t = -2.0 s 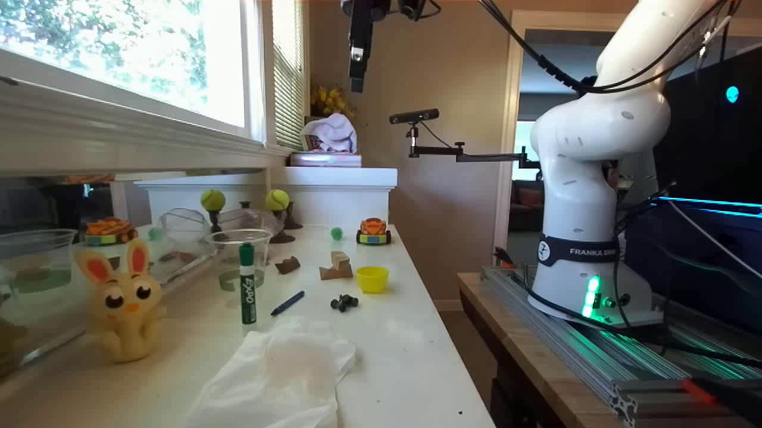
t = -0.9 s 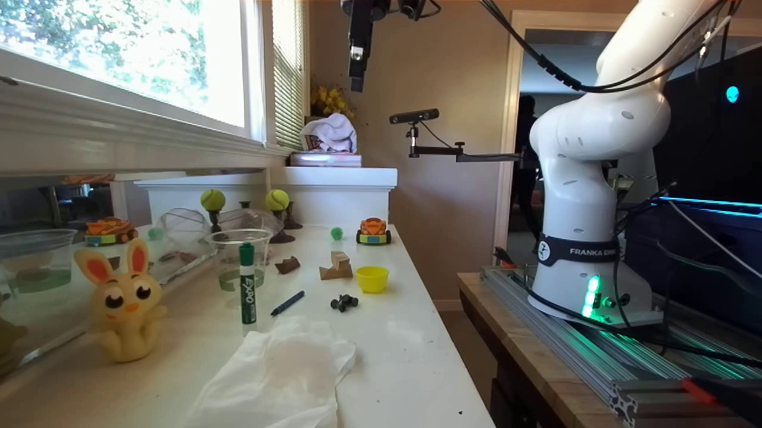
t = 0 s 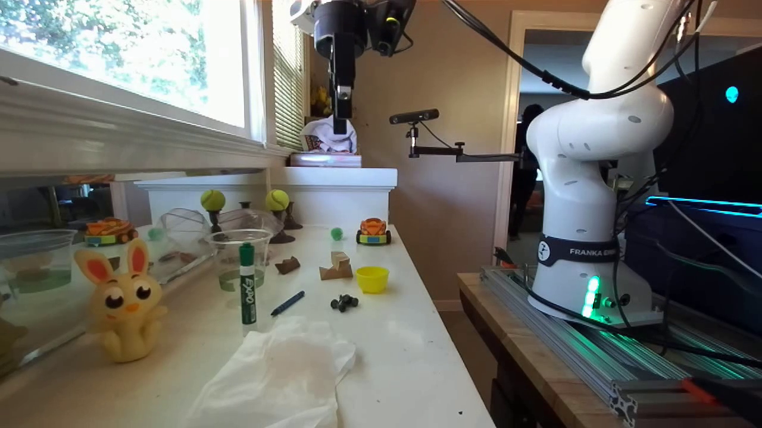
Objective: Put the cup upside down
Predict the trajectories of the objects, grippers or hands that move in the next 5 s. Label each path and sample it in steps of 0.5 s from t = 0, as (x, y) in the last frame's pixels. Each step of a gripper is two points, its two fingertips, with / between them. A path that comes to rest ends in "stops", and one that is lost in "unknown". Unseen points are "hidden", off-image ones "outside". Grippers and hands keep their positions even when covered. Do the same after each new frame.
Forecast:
gripper: (340, 134)/(343, 121) (337, 135)/(341, 122) (319, 164)/(332, 158) (323, 194)/(340, 193) (319, 194)/(336, 194) (300, 199)/(308, 203) (285, 211)/(285, 217) (274, 217)/(269, 223) (270, 223)/(262, 229) (266, 228)/(256, 235) (266, 231)/(253, 238)

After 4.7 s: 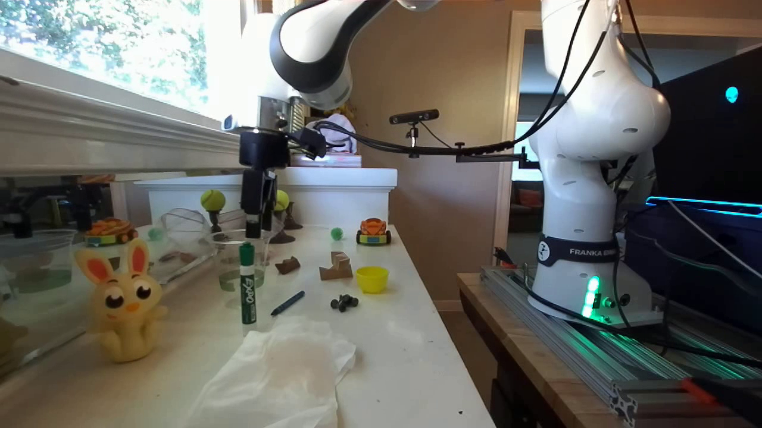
clear plastic cup: (242, 263) (242, 263) (242, 263) (254, 257) (275, 247) (297, 237) (299, 238) (293, 243) (287, 249) (285, 256) (282, 259)
gripper: (265, 231)/(254, 238) (266, 230)/(252, 237) (266, 234)/(253, 240) (262, 239)/(258, 241) (265, 225)/(264, 226) (299, 210)/(299, 212) (295, 218)/(295, 220) (290, 223)/(290, 225) (290, 221)/(289, 233) (288, 211)/(286, 236) (288, 209)/(285, 236)

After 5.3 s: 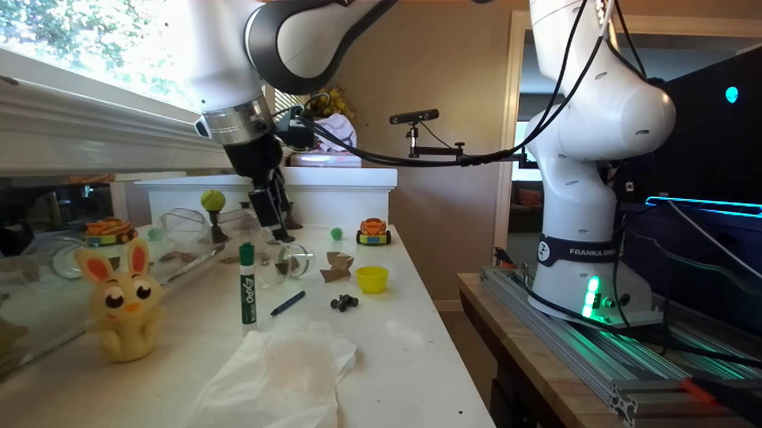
gripper: (286, 210)/(283, 236) (279, 194)/(288, 215) (291, 194)/(304, 214) (287, 194)/(304, 215) (274, 207)/(300, 227) (288, 229)/(325, 244) (289, 228)/(326, 241) (289, 232)/(327, 245) (285, 236)/(322, 249) (286, 245)/(310, 253) (287, 243)/(291, 244)

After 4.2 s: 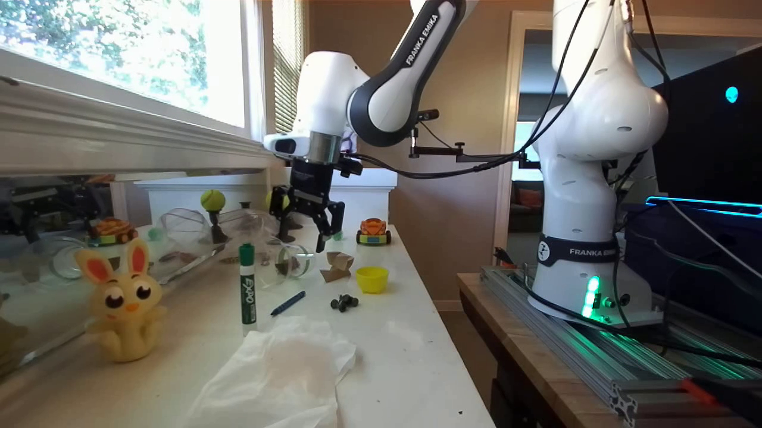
clear plastic cup: (279, 260) (274, 260) (269, 259) (265, 258) (269, 261) (274, 264) (277, 265) (277, 265) (272, 265) (265, 265) (258, 264)
gripper: (284, 239)/(318, 251) (288, 247)/(304, 252) (283, 239)/(284, 240) (269, 229)/(288, 236) (273, 220)/(306, 235) (274, 235)/(309, 249) (275, 245)/(312, 258) (281, 249)/(320, 261) (282, 249)/(321, 261) (281, 252)/(319, 264) (279, 248)/(314, 262)

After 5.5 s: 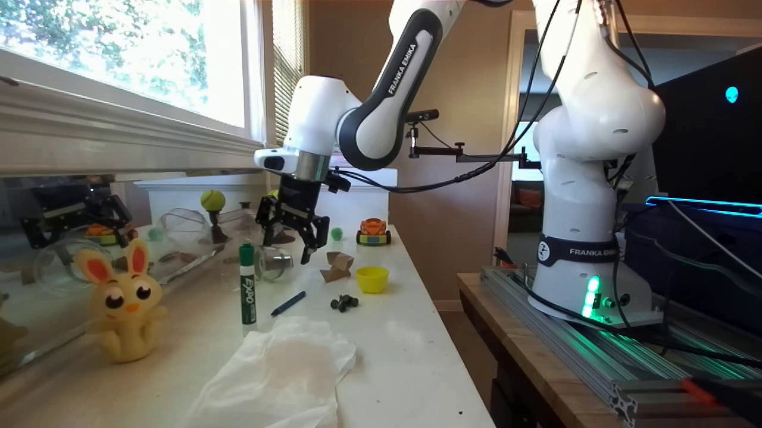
clear plastic cup: (255, 264) (254, 263) (252, 262) (251, 261) (251, 252) (254, 240) (263, 240) (269, 245) (272, 252) (276, 260) (276, 260)
gripper: (268, 247)/(303, 262) (263, 252)/(295, 266) (263, 255)/(292, 267) (266, 257)/(288, 267) (264, 250)/(287, 260) (263, 224)/(290, 233) (264, 212)/(292, 219) (267, 203)/(294, 208) (266, 203)/(297, 205) (255, 200)/(301, 204) (232, 147)/(281, 163)

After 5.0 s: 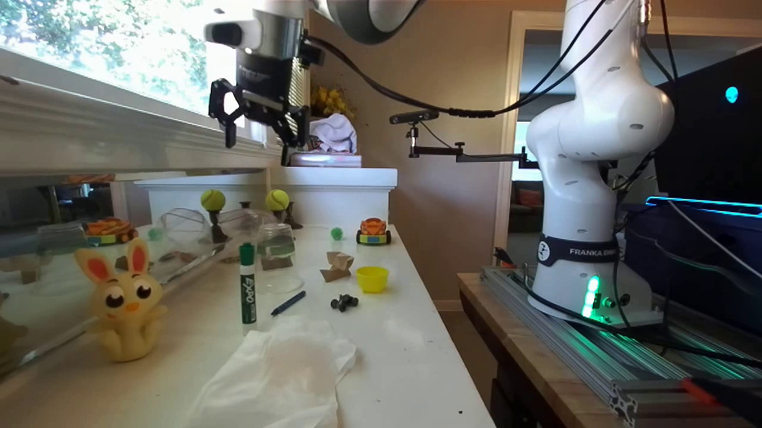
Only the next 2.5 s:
gripper: (232, 147)/(281, 163) (276, 133)/(321, 147) (287, 134)/(331, 148) (310, 140)/(346, 150) (334, 146)/(361, 148) (337, 151)/(360, 152)

